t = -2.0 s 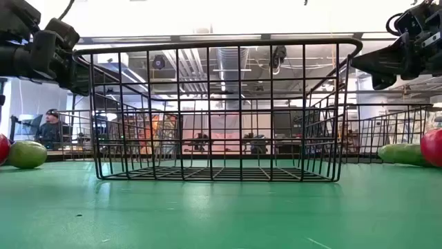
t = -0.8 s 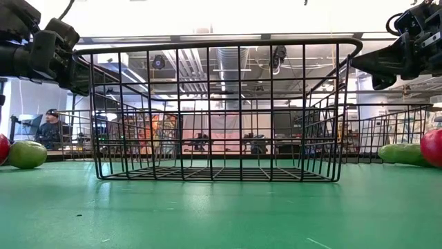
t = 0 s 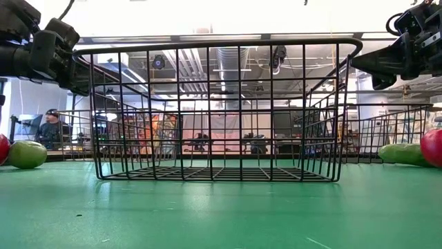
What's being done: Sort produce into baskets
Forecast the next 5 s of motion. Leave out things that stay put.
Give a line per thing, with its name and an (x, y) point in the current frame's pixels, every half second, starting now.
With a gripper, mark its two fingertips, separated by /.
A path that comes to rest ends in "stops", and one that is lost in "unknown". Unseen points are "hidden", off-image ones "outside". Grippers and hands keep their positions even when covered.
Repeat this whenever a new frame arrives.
robot's right gripper: (351, 72)/(351, 72) (351, 72)/(351, 72) (350, 67)/(350, 67) outside outside outside outside outside/(441, 79) outside/(439, 88) outside outside

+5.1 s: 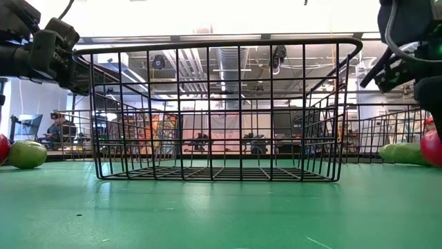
red tomato: (437, 147) (440, 147) (440, 140) (424, 102) (370, 57) (347, 92) (357, 126) (362, 141) (362, 148) stops
robot's right gripper: outside outside outside outside/(433, 108) (351, 59)/(353, 64) (332, 97)/(341, 93) (349, 131)/(353, 126) (357, 150)/(360, 143) (347, 141)/(350, 135) (311, 97)/(319, 93) (288, 13)/(294, 27)

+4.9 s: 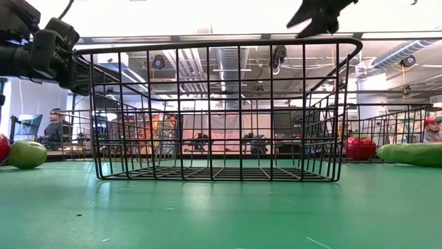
robot's left gripper: (119, 77)/(119, 77) (121, 59)/(121, 59) (112, 15)/(112, 15) outside outside (87, 44)/(87, 44) (34, 82)/(34, 81) (30, 101)/(23, 103) outside outside outside
robot's right gripper: (287, 25)/(294, 35) outside/(280, 6) outside outside outside outside outside outside outside outside outside

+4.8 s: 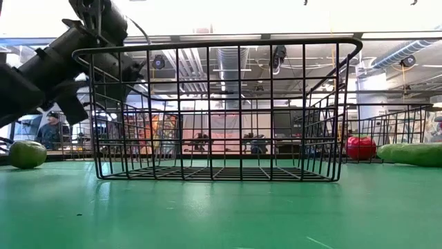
red tomato: hidden hidden hidden hidden hidden (30, 147) (32, 147) (46, 147) (43, 147) (44, 145) (45, 143)
black wire basket: (220, 113) (240, 111) (244, 109) stops
robot's left gripper: outside outside outside outside outside outside outside (7, 134)/(23, 133) (22, 146)/(42, 150) (45, 146)/(68, 149) (55, 157)/(80, 159)

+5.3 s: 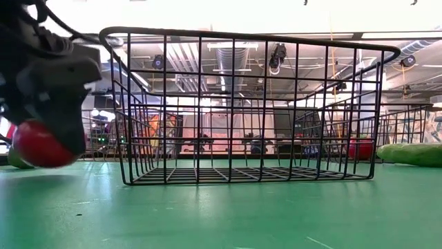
red tomato: (46, 141) (104, 44) (171, 67) (227, 91) (233, 110) (234, 111) (234, 111) (232, 113) (230, 115) (228, 122) (227, 138)
black wire basket: (244, 109) (244, 109) (243, 109) (242, 109) (236, 107) (226, 104) (225, 104) (220, 103) (212, 102) (202, 100) (202, 100)
robot's left gripper: (58, 150)/(78, 152) (133, 24)/(153, 13) (218, 48)/(235, 37) (225, 104)/(242, 99) (232, 117)/(249, 112) (234, 116)/(251, 111) (233, 119)/(251, 114) (235, 119)/(252, 114) (230, 122)/(245, 119) (223, 132)/(240, 128) (225, 155)/(245, 151)
robot's right gripper: outside outside (329, 65)/(328, 65) (365, 97)/(344, 100) (425, 23)/(360, 65) (335, 52)/(327, 48) (298, 90)/(290, 89) (284, 65)/(275, 70) (249, 90)/(241, 96) (293, 11)/(280, 30) outside

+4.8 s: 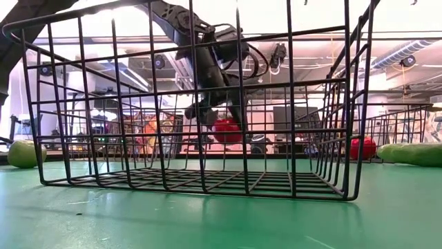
red tomato: (227, 131) (226, 149) (228, 149) (228, 149) (227, 149) (227, 149) (232, 150) (234, 149) (271, 120) (317, 83) (339, 109)
robot's left gripper: (226, 139)/(245, 134) (223, 163)/(246, 161) (228, 125)/(253, 117) (199, 43)/(219, 25) outside (135, 36)/(134, 15) (134, 44)/(134, 20) (137, 34)/(134, 16) (139, 36)/(135, 25) (141, 27)/(139, 18) (142, 11)/(144, 1)
robot's right gripper: outside outside/(325, 18) (334, 16)/(313, 31) (295, 62)/(285, 65) (266, 113)/(256, 110) (233, 117)/(224, 117) (237, 143)/(226, 143) (237, 151)/(231, 149) (245, 118)/(241, 120) (304, 70)/(311, 67) (333, 116)/(349, 110)

